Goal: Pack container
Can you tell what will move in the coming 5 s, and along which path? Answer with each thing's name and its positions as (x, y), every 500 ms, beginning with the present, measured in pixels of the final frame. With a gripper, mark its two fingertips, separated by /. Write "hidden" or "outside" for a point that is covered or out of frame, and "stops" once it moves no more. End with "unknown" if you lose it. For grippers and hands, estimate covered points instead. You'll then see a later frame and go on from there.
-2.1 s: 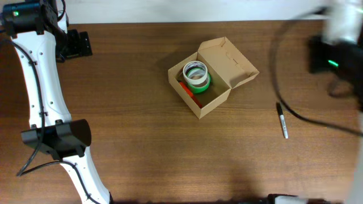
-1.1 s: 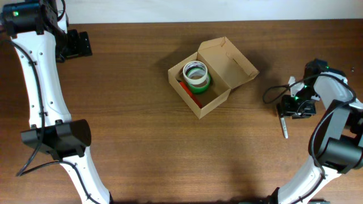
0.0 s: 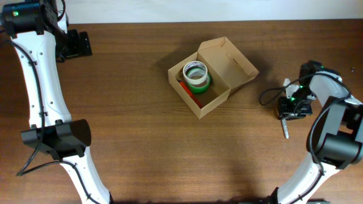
black-capped marker: (283, 121) (280, 120) (278, 120) (284, 79) (248, 65) (206, 72) (197, 84) (191, 94) (195, 95) stops
robot's left gripper: (56, 61)/(88, 54) (56, 61)/(88, 54) (56, 61)/(88, 54) (56, 61)/(88, 54) (56, 61)/(88, 54) (56, 61)/(88, 54) (56, 61)/(88, 54) (56, 61)/(88, 54) (52, 49)/(84, 42) (57, 45)/(81, 39) (97, 51)/(105, 51)
robot's right gripper: (279, 119)/(285, 119) (272, 118)/(279, 117) (276, 119)/(280, 119) (281, 85)/(281, 85) (238, 39)/(238, 39) (193, 66)/(193, 66) (193, 83)/(193, 83) (187, 93)/(190, 91) (195, 79)/(201, 75) (303, 44)/(311, 45) (283, 86)/(284, 86)

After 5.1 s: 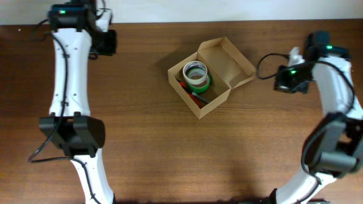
cardboard box with hinged lid: (211, 77) (206, 75) (195, 69) (190, 70) (190, 70) (190, 70) (193, 73) (193, 72) stops
robot's left gripper: (105, 51)/(113, 51) (112, 50)/(121, 51) (111, 46)/(124, 47) (121, 51)/(133, 53) (138, 69)/(148, 70) (147, 73)/(156, 74) (155, 75)/(164, 76) (155, 75)/(164, 76) (155, 78)/(164, 79) (151, 74)/(160, 75) (152, 53)/(153, 53)
robot's right gripper: (273, 89)/(274, 89) (244, 78)/(245, 78) (223, 76)/(223, 76) (228, 77)/(228, 77) (233, 63)/(233, 63) (226, 51)/(227, 51) (234, 51)/(234, 51) (245, 59)/(245, 59) (221, 52)/(222, 52) (226, 60)/(226, 60) (235, 62)/(235, 62)

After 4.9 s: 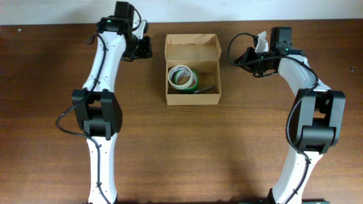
cardboard box with hinged lid: (193, 69) (193, 69) (193, 68) (193, 66) (193, 61) (193, 68) (193, 78) stops
robot's left gripper: (147, 55)/(153, 54) (163, 60)/(163, 60) (168, 48)/(168, 48) (170, 46)/(170, 45) (179, 46)/(179, 46) (176, 34)/(176, 34) (171, 43)/(171, 43) (180, 63)/(180, 63) (185, 52)/(185, 52) (170, 69)/(170, 69) (170, 78)/(170, 78)
robot's right gripper: (235, 62)/(235, 62) (231, 61)/(231, 61) (224, 57)/(224, 57) (223, 55)/(223, 55) (216, 48)/(216, 48) (213, 33)/(213, 33) (208, 44)/(208, 44) (219, 51)/(219, 51) (220, 67)/(220, 67) (216, 72)/(216, 72) (216, 85)/(216, 85)

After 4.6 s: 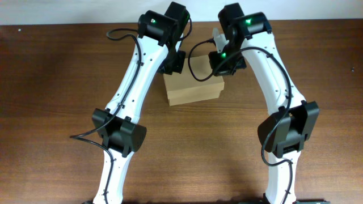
robot's left gripper: (169, 71)/(169, 71) (170, 80)/(170, 80) (172, 85)/(172, 85) (143, 63)/(144, 63) (134, 62)/(135, 61) (147, 64)/(148, 64) (147, 65)/(149, 65) (144, 65)/(146, 65) (119, 63)/(121, 63) (82, 15)/(87, 14) (50, 23)/(75, 18)
robot's right gripper: (216, 75)/(216, 75) (216, 85)/(216, 85) (216, 85)/(216, 85) (241, 58)/(241, 58) (260, 64)/(260, 64) (235, 81)/(235, 81) (222, 90)/(222, 90) (232, 86)/(232, 86) (278, 60)/(278, 60) (319, 7)/(319, 7) (337, 2)/(360, 4)

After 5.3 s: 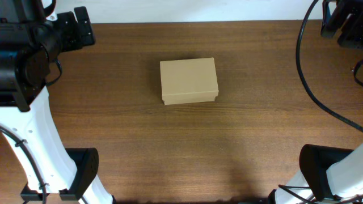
robot's left gripper: (41, 29)/(85, 21) (41, 29)/(85, 21) (41, 29)/(85, 21) (41, 29)/(85, 21) (41, 29)/(85, 21) (41, 29)/(85, 21) (41, 29)/(85, 21) (41, 29)/(85, 21) (34, 33)/(80, 24) (35, 74)/(80, 64) (70, 116)/(104, 108)
robot's right gripper: (324, 1)/outside (322, 4)/outside (319, 16)/outside (318, 66)/outside (268, 119)/(301, 118) (254, 127)/(283, 123) (246, 133)/(273, 127) stops

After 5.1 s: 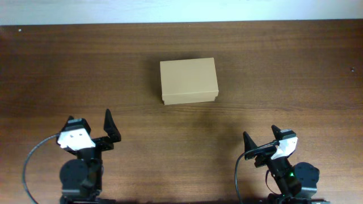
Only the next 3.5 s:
robot's left gripper: (74, 118)/(106, 110) (86, 130)/(116, 123) stops

